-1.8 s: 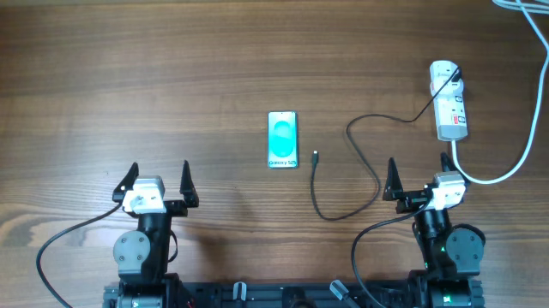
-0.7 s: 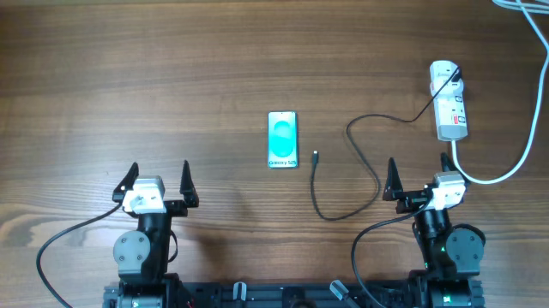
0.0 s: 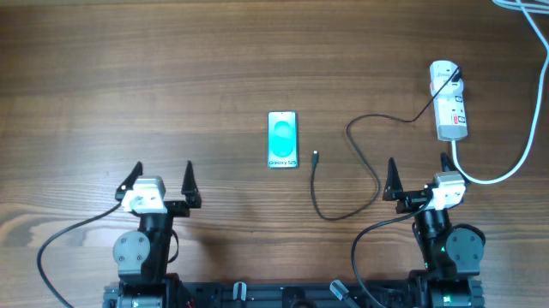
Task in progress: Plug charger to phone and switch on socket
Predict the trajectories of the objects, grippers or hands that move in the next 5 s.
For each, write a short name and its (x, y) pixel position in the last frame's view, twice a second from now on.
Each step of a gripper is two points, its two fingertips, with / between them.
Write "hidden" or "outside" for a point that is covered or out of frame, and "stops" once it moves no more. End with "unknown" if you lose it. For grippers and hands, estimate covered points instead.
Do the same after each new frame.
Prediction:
robot's left gripper: (143, 163)/(189, 163) (160, 151)/(192, 158) (154, 129)/(194, 121) (222, 137)/(263, 127) (250, 127)/(294, 124) (262, 137)/(304, 133) (264, 139)/(305, 136) (271, 134)/(311, 131) (265, 139)/(304, 138) (264, 139)/(302, 138) (263, 142)/(301, 141)

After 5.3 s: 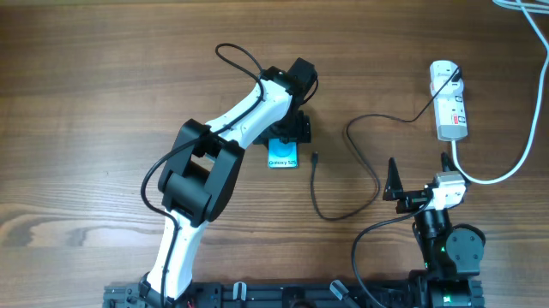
blue-screen Galaxy phone: (282, 139) (281, 139) (291, 137) (322, 138) (336, 148) stops
robot's left gripper: (266, 142)/(298, 141) (269, 142)/(297, 142) (282, 142)/(311, 133) (292, 109)/(304, 81) (287, 136)/(327, 127) (305, 148)/(345, 152) (317, 148)/(355, 154) (319, 140)/(352, 150) (321, 143)/(351, 154) (321, 142)/(350, 153) (315, 126)/(354, 138)

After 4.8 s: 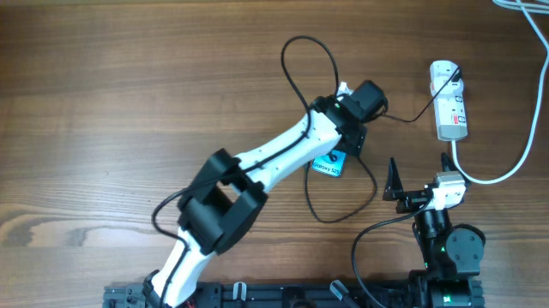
blue-screen Galaxy phone: (335, 147) (335, 147) (335, 147) (333, 147) (330, 145) (320, 132) (264, 128) (237, 140) stops
robot's left gripper: (320, 131)/(351, 141) (321, 128)/(360, 140) (319, 136)/(355, 148) (316, 140)/(348, 151) (318, 141)/(345, 151) (312, 130)/(342, 133) (234, 121)/(262, 115) (224, 143)/(251, 138) (217, 149)/(254, 142) (225, 146)/(262, 140) (227, 143)/(259, 140)

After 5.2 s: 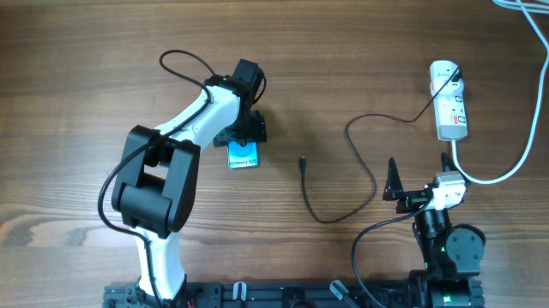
blue-screen Galaxy phone: (241, 139) (252, 138) (279, 113) (257, 86) (259, 86) (263, 88) (267, 90) hidden hidden hidden hidden
robot's left gripper: (228, 143)/(257, 140) (240, 142)/(267, 138) (276, 125)/(290, 102) (257, 97)/(257, 67) (257, 97)/(257, 67) (258, 97)/(257, 67) (266, 103)/(269, 73) (266, 104)/(269, 74) (267, 103)/(269, 72) stops
robot's right gripper: (393, 159)/(441, 154) (393, 159)/(441, 154) (393, 159)/(441, 154) (383, 162)/(428, 153) (370, 188)/(394, 159) (335, 156)/(357, 139) (252, 132)/(304, 119) (248, 101)/(282, 99) (254, 95)/(275, 94) (260, 95)/(269, 94) (264, 90)/(266, 90)

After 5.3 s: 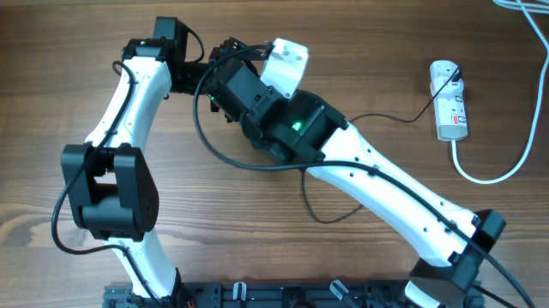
blue-screen Galaxy phone: hidden hidden (269, 82) hidden (230, 104) (217, 118) (209, 127) (210, 127) (210, 127) (210, 127) (252, 96)
robot's left gripper: (267, 105)/(268, 58) (267, 98)/(268, 65) (269, 93)/(269, 70) (273, 84)/(273, 83) (250, 86)/(250, 85) (204, 119)/(204, 119) (202, 120)/(202, 120) (202, 121)/(202, 120) (201, 121)/(202, 120) (202, 120)/(202, 120) (242, 97)/(242, 97)
robot's right gripper: (266, 85)/(267, 85) (277, 84)/(278, 86) (273, 86)/(273, 87) (270, 74)/(276, 96) (325, 69)/(362, 105) (291, 139)/(328, 141) (301, 173)/(313, 173) (294, 173)/(307, 173) (297, 171)/(308, 170) (300, 172)/(305, 172) (301, 167)/(301, 167)

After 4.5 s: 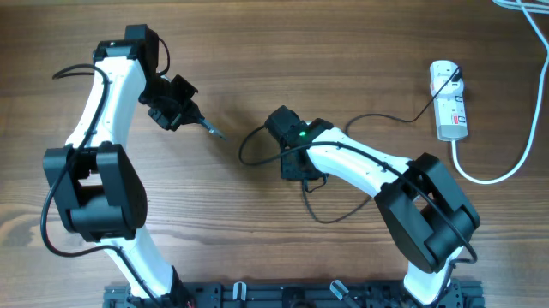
blue-screen Galaxy phone: (210, 127) (252, 96) (279, 74) (287, 69) (290, 72) (293, 74) (291, 74) (286, 77) (272, 111) (277, 131) (276, 136)
black charger cable: (361, 160) (356, 156) (353, 151) (352, 146) (352, 143) (352, 142) (352, 142) (350, 142) (346, 152) (347, 158) (347, 159)
robot's left gripper: (202, 120)/(202, 120) (242, 97)/(242, 97) (286, 69)/(287, 69) (286, 71)/(286, 71) (288, 72)/(289, 72) (294, 76)/(294, 76) (292, 76)/(292, 76) (291, 76)/(291, 76) (266, 111)/(266, 111) (280, 134)/(283, 133) (252, 138)/(270, 136)
robot's right gripper: (300, 172)/(305, 172) (301, 167)/(301, 167) (290, 158)/(290, 158) (289, 139)/(289, 139) (292, 134)/(293, 134) (292, 132)/(293, 132) (290, 130)/(291, 130) (281, 118)/(297, 116) (285, 138)/(328, 140) (290, 144)/(333, 148) (295, 149)/(339, 153)

